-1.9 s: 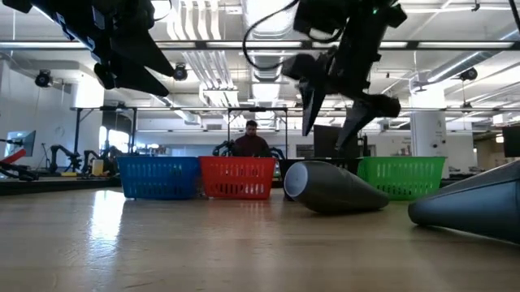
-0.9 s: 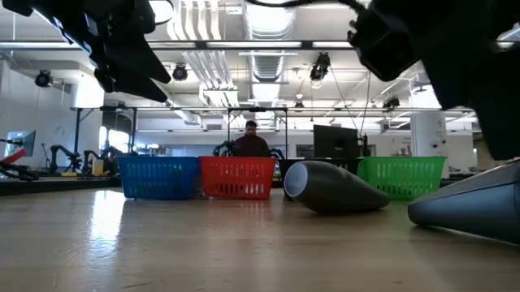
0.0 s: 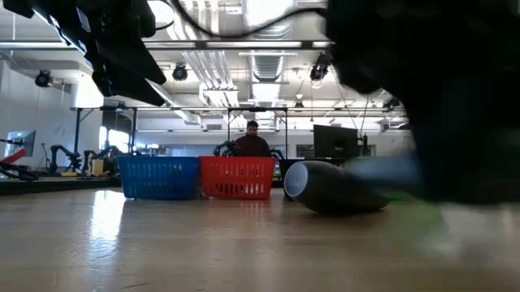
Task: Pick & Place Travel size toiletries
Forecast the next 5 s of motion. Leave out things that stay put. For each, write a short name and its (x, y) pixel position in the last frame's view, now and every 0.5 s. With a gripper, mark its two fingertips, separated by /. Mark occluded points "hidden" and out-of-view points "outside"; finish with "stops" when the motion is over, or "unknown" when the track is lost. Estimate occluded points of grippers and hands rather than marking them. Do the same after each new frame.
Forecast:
dark gray travel bottle: (422, 176) (323, 75) (312, 129) (305, 161) stops
gray bottle with pale cap: (334, 187) (334, 187) (334, 187) (334, 187) (334, 187) (343, 175) (349, 154) (331, 151) (326, 152) (329, 154) (331, 156)
robot's left gripper: (163, 97)/(166, 75) (162, 97)/(162, 74) (163, 97)/(159, 77) (165, 95)/(163, 74) (165, 95)/(163, 73) (164, 96)/(163, 74) (165, 94)/(162, 73) (165, 94)/(161, 74) (165, 94)/(159, 75) (161, 95)/(155, 73) (174, 13)/outside
robot's right gripper: (446, 190)/(473, 197) (303, 81)/(331, 94) (285, 141)/(315, 151) (316, 108)/(346, 130) (361, 150)/(328, 150) (346, 203)/(318, 200) (293, 99)/(308, 110) (294, 134)/(318, 143) (305, 139)/(337, 149) (310, 130)/(344, 139) (281, 44)/(300, 63)

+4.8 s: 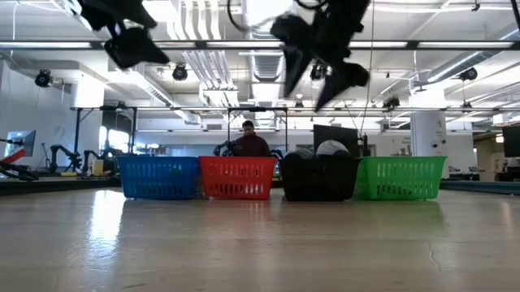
robot's left gripper: (169, 57)/(157, 22) outside (117, 27)/outside (112, 58)/(102, 30) (112, 98)/(107, 73) (110, 120)/(107, 99) (110, 124)/(107, 103) stops
robot's right gripper: (289, 96)/(317, 110) outside/(312, 17) outside/(317, 18) (366, 24)/(357, 59) (374, 87)/(374, 115) (372, 24)/(359, 57) outside/(415, 53) outside/(418, 17) (511, 1)/(439, 36) (509, 12)/(436, 45) (510, 12)/(436, 45)

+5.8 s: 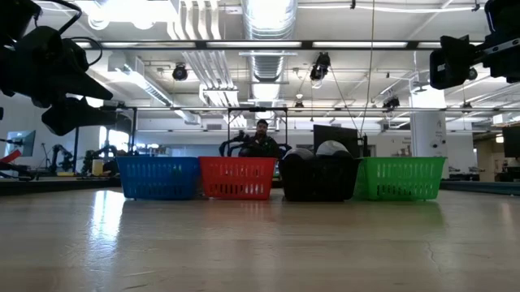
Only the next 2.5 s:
robot's right gripper: (500, 16)/(442, 42) (495, 19)/(445, 41) (494, 19)/(445, 41) (501, 16)/(441, 43) (507, 13)/(437, 44) (511, 11)/(435, 45)

